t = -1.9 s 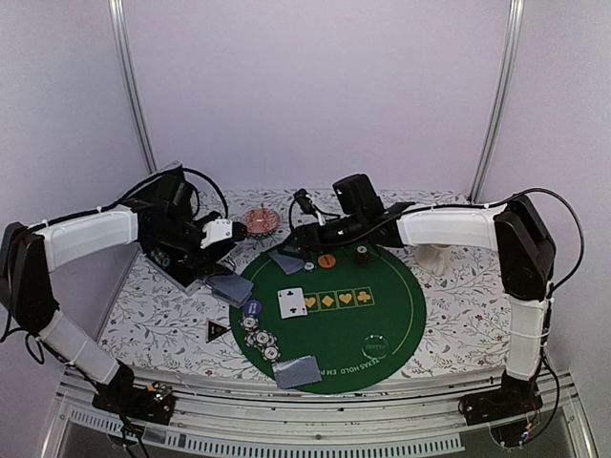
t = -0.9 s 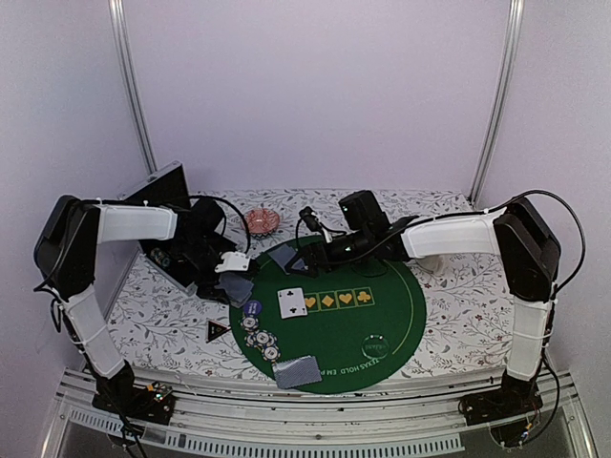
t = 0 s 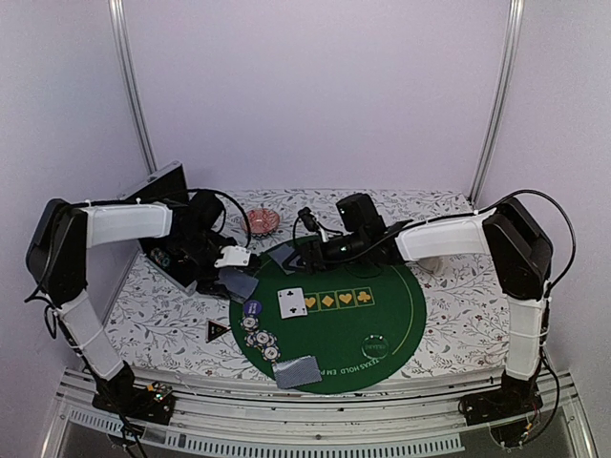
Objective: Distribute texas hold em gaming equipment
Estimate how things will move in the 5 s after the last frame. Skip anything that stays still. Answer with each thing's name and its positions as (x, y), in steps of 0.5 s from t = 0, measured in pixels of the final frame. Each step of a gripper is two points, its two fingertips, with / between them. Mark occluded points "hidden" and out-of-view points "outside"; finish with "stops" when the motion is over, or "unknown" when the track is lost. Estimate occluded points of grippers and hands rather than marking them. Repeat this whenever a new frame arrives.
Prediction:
blue-backed diamonds card: (237, 281) (234, 280) (233, 281) (235, 283) (237, 285) (240, 286) (240, 285) (241, 285) (245, 279) (280, 264) (309, 254)
robot's left gripper: (237, 265)/(229, 298) (217, 235)/(237, 254) (212, 259)/(224, 261) (222, 272)/(231, 273) (227, 278)/(236, 278) (228, 278)/(237, 278) (229, 280)/(237, 281) (229, 281)/(238, 281) (225, 269)/(235, 269) (219, 250)/(231, 250) (205, 231)/(226, 235)
robot's right gripper: (284, 267)/(297, 265) (256, 268)/(268, 271) (254, 281)/(263, 285) (250, 281)/(256, 284) (250, 281)/(257, 284) (252, 282)/(261, 286) (253, 284)/(260, 287) (257, 290)/(259, 291) (257, 278)/(258, 279) (273, 268)/(273, 268) (324, 250)/(325, 250)

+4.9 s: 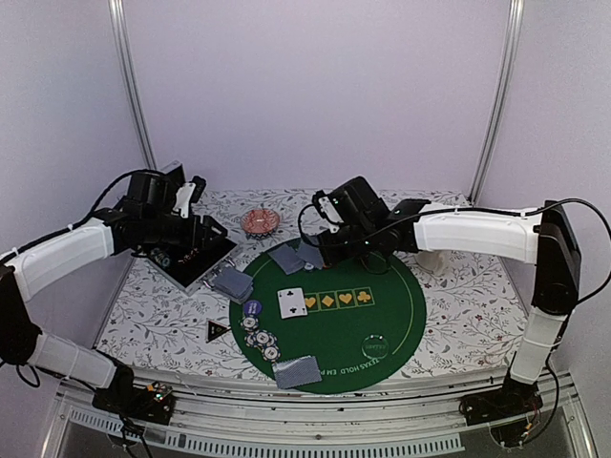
blue-backed diamonds card: (311, 252) (288, 267) (269, 284) (265, 287) (262, 289) (282, 289) (309, 288) (331, 276) (326, 287) (314, 308) (325, 293)
blue-backed clubs card: hidden hidden (268, 285) (264, 289) (260, 291) (273, 294) (289, 296) (279, 268) (236, 236) (211, 233) (209, 236)
robot's left gripper: (206, 230)/(226, 233) (227, 238)/(236, 243) (236, 252)/(232, 267) (242, 270)/(238, 280) (244, 274)/(241, 281) (255, 286)/(255, 286) (291, 279)/(291, 279) (291, 270)/(292, 270) (216, 213)/(216, 213) (204, 226)/(205, 226) (202, 224)/(202, 224)
robot's right gripper: (320, 248)/(321, 248) (300, 263)/(301, 262) (288, 281)/(288, 281) (285, 280)/(285, 279) (281, 279)/(281, 279) (281, 279)/(281, 278) (320, 280)/(322, 279) (341, 285)/(342, 285) (330, 262)/(331, 262) (321, 306)/(322, 305) (330, 269)/(331, 268)

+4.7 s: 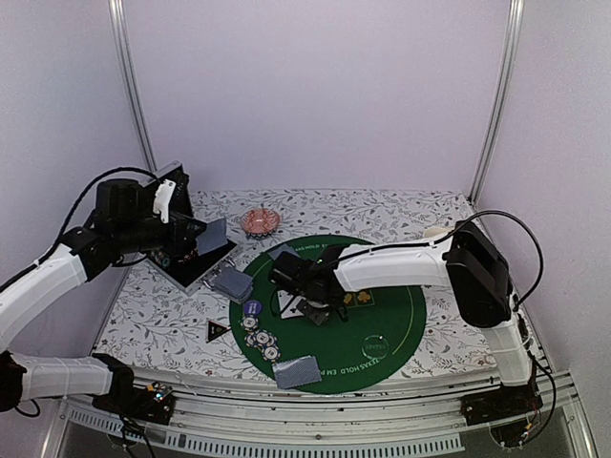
blue-backed diamonds card: (313, 311) (336, 277) hidden (310, 322) (311, 314) (312, 307) (313, 299) stops
blue-backed clubs card: (211, 237) (208, 235) (206, 235) (206, 235) (208, 236) (209, 237) (211, 238) (225, 252) (239, 265) (239, 263) (243, 259)
robot's left gripper: (204, 225)/(204, 226) (202, 225)/(202, 225) (200, 225)/(200, 225) (199, 225)/(200, 225) (199, 226)/(199, 226) (199, 226)/(200, 226) (202, 227)/(202, 227) (224, 244)/(224, 244) (224, 249)/(224, 250) stops
robot's right gripper: (324, 302)/(325, 301) (336, 261)/(336, 260) (345, 279)/(346, 278) (309, 312)/(309, 311) (310, 305)/(310, 304) (309, 308)/(309, 308) (294, 313)/(309, 297) (253, 233)/(271, 208) (250, 259)/(255, 240) (264, 264)/(263, 237) (254, 262)/(254, 261)

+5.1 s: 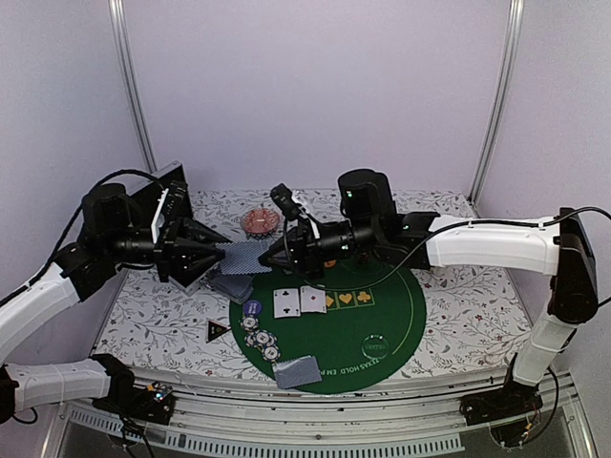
blue-backed clubs card: (245, 258) (300, 284) (348, 309) (348, 316) (344, 313) (340, 311) (338, 311) (337, 303) (335, 295) stops
robot's left gripper: (226, 242)/(224, 254) (222, 224)/(230, 255) (223, 225)/(231, 256) (223, 226)/(231, 257) (223, 226)/(231, 257) (223, 226)/(231, 257) (223, 226)/(231, 257) (221, 227)/(234, 254) (208, 237)/(234, 249) (207, 257)/(234, 261) (194, 293)/(225, 295)
robot's right gripper: (261, 259)/(261, 259) (337, 263)/(337, 262) (354, 300)/(355, 299) (345, 309)/(345, 308) (338, 305)/(338, 304) (337, 306)/(337, 303) (333, 313)/(338, 295) (311, 303)/(329, 265) (317, 280)/(346, 253) (295, 272)/(325, 256) (300, 285)/(331, 270)

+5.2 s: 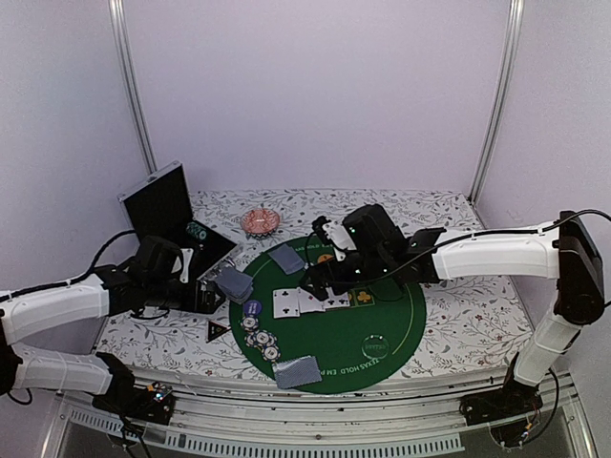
robot's left gripper: (193, 295)/(225, 298) (210, 284)/(239, 292) (215, 291)/(242, 300) (193, 312)/(228, 319) (197, 322)/(232, 331) (198, 322)/(234, 330) (201, 322)/(233, 329) (193, 319)/(223, 319) (195, 318)/(228, 320) (195, 322)/(227, 321) (197, 326)/(225, 327)
robot's right gripper: (300, 285)/(331, 270) (270, 277)/(298, 266) (280, 285)/(308, 275) (282, 286)/(310, 277) (288, 294)/(315, 285) stops

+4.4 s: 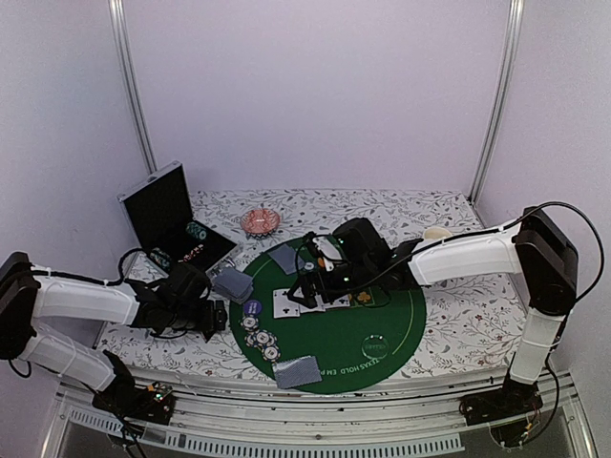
robot's left gripper: (195, 320)/(226, 319) (197, 326)/(227, 327) (197, 326)/(222, 325) (198, 325)/(221, 325) (194, 327)/(217, 327) (193, 326)/(217, 330) (225, 268)/(250, 283) (221, 300)/(223, 339) (211, 318)/(209, 352) (215, 320)/(214, 352) (214, 317)/(214, 349)
robot's right gripper: (289, 296)/(316, 286) (289, 295)/(316, 284) (291, 295)/(318, 284) (291, 294)/(318, 283) (291, 294)/(317, 283) (290, 291)/(317, 280) (293, 294)/(320, 282) (293, 296)/(319, 282) (298, 306)/(319, 288) (303, 311)/(322, 292) (303, 311)/(322, 291)

